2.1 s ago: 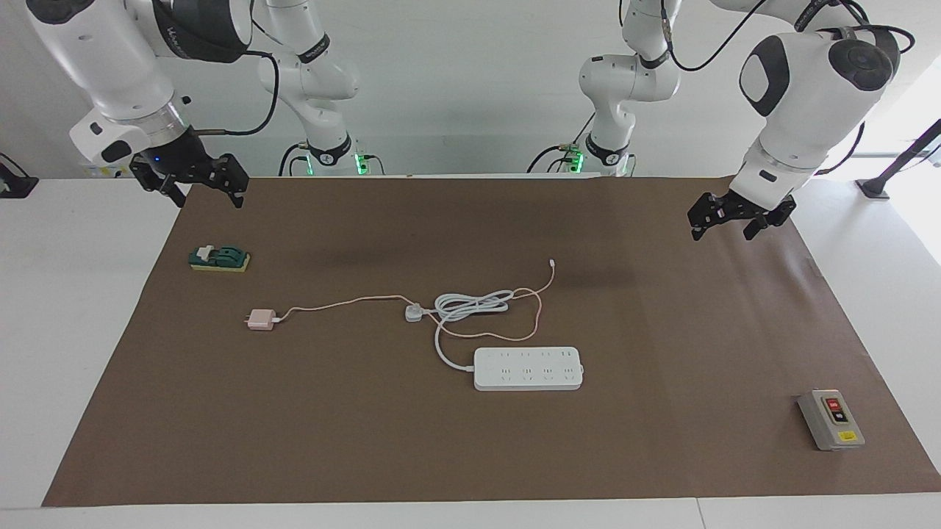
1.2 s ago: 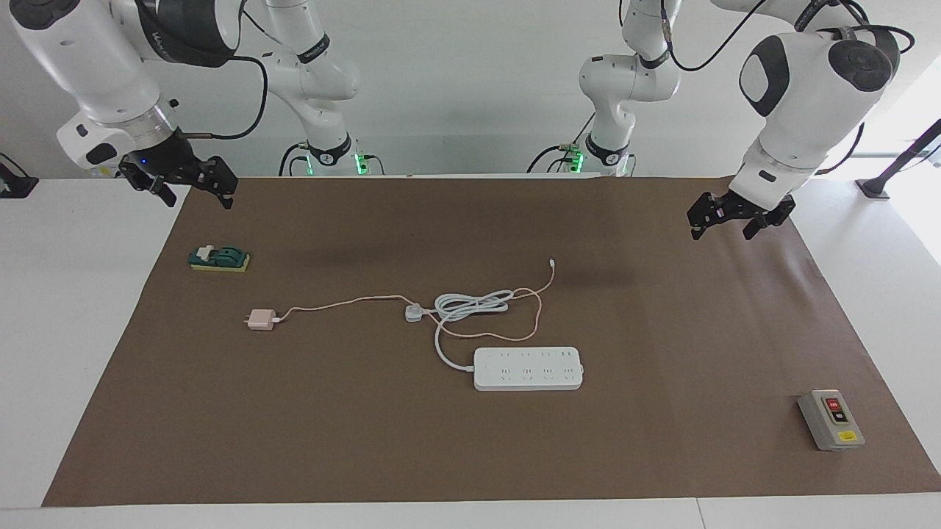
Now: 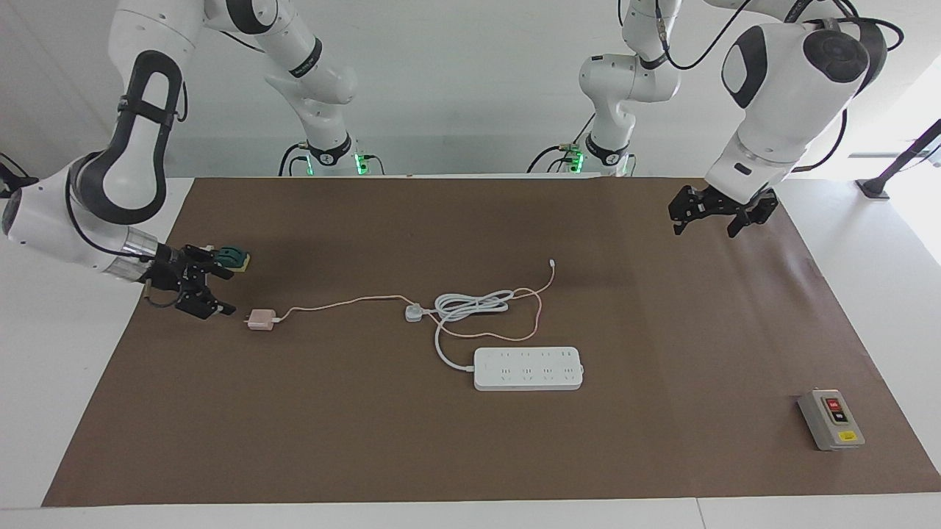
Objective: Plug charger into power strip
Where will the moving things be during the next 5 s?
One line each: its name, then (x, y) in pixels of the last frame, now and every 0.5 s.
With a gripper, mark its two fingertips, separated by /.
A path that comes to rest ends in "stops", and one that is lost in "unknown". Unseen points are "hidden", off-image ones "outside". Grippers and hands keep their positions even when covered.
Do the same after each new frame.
pink charger with cable: (262, 319) (262, 319) (262, 319) (262, 319) (266, 321) (304, 315) (360, 307) (435, 296) (495, 289) (518, 299) (525, 307)
robot's left gripper: (686, 227)/(735, 228) (658, 242)/(707, 245) (646, 233)/(694, 239) (589, 207)/(621, 228) (554, 223)/(566, 245) (541, 277)/(542, 304) (532, 296)/(530, 325) stops
robot's right gripper: (231, 278)/(233, 310) (250, 300)/(245, 334) (261, 306)/(255, 340) (265, 316)/(262, 335) (267, 317)/(264, 335) (298, 312)/(299, 331) (379, 300)/(382, 321) (442, 289)/(446, 309) (493, 278)/(498, 298) (511, 293)/(515, 314) (521, 306)/(526, 327)

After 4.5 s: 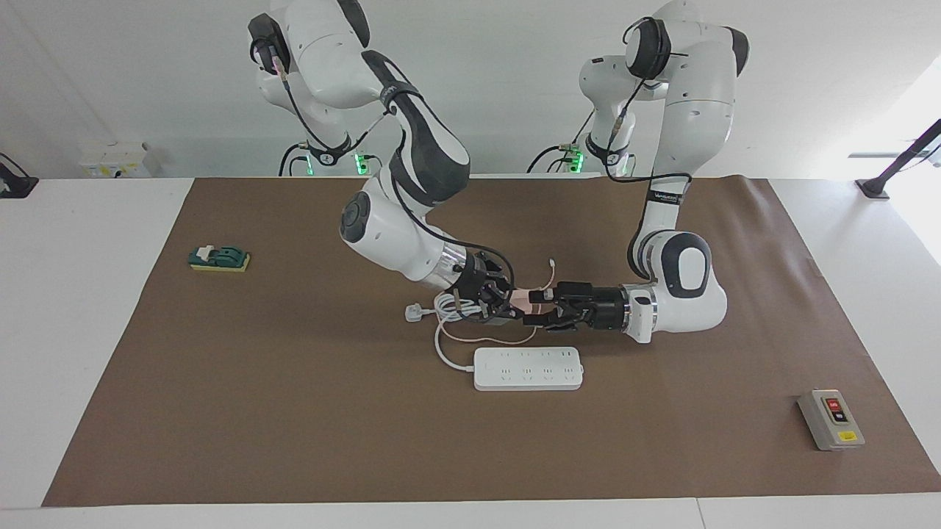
pink charger with cable: (520, 300) (525, 308) (527, 314) (525, 316) (528, 316) (538, 319) (563, 323) (595, 325) (637, 330) (688, 339) (717, 339)
robot's left gripper: (532, 299)/(526, 321) (533, 299)/(527, 321) (529, 301)/(525, 319) (528, 307)/(526, 318) (530, 307)/(529, 316) (539, 310)/(539, 319) (558, 315)/(560, 323) (594, 317)/(600, 322) (656, 319)/(668, 322) (684, 329)/(699, 332) (718, 325)/(733, 326)
robot's right gripper: (513, 295)/(518, 315) (521, 306)/(526, 327) (518, 309)/(522, 330) (518, 309)/(523, 330) (518, 305)/(523, 332) (493, 307)/(496, 350) (441, 308)/(441, 352) (372, 292)/(379, 333) (311, 276)/(333, 306) (241, 272)/(285, 282) (203, 231)/(256, 230)

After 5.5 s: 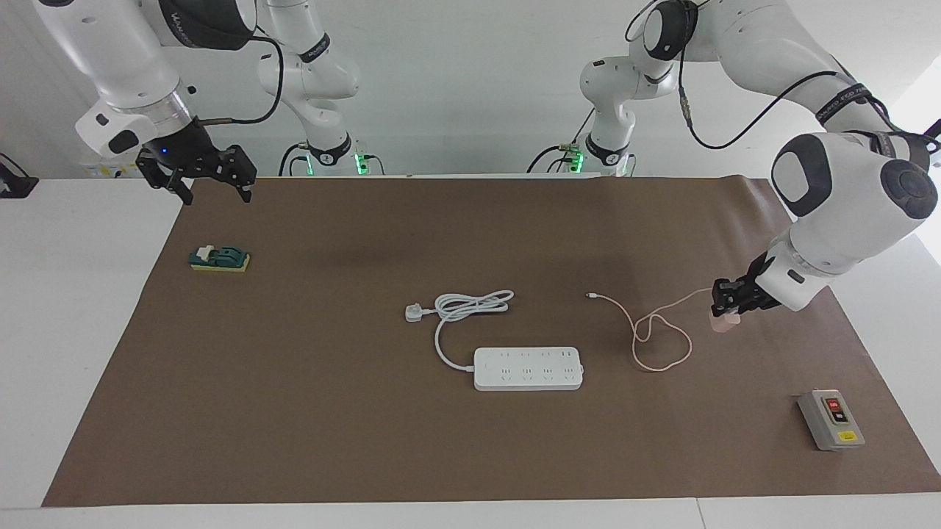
pink charger with cable: (725, 319) (751, 311) (728, 309) (692, 314) (643, 322) (584, 331) (561, 339) (564, 341) stops
robot's left gripper: (717, 311)/(733, 311) (744, 306)/(756, 300) (725, 308)/(731, 296) (671, 327)/(671, 313) (633, 345)/(626, 330) (595, 340)/(587, 326) (564, 346)/(557, 333) (568, 349)/(561, 336) stops

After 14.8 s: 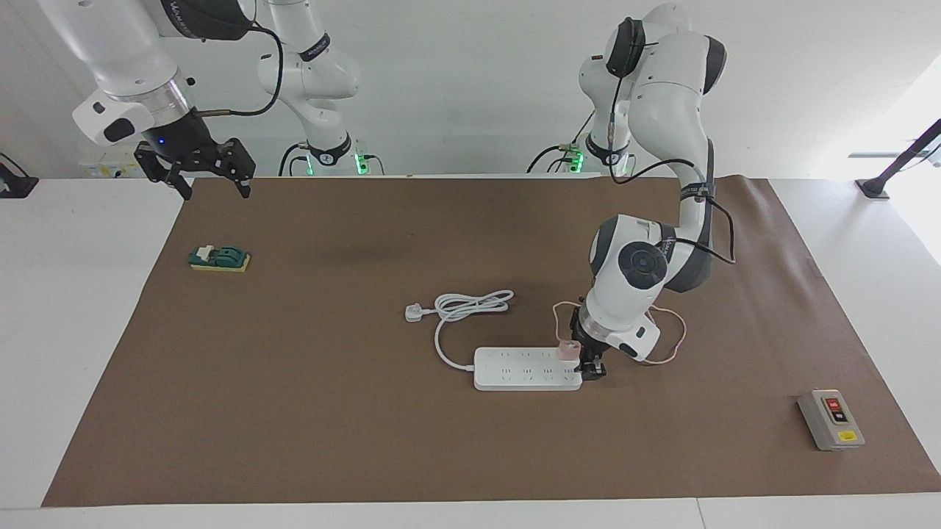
robot's left gripper: (583, 373)/(577, 350) (586, 373)/(580, 350) (601, 362)/(595, 337) (635, 342)/(643, 310) (651, 313)/(686, 290) (694, 266)/(740, 255) (716, 235)/(764, 227) (719, 226)/(764, 216) (727, 233)/(773, 222) (717, 225)/(764, 215) (700, 220)/(747, 215)

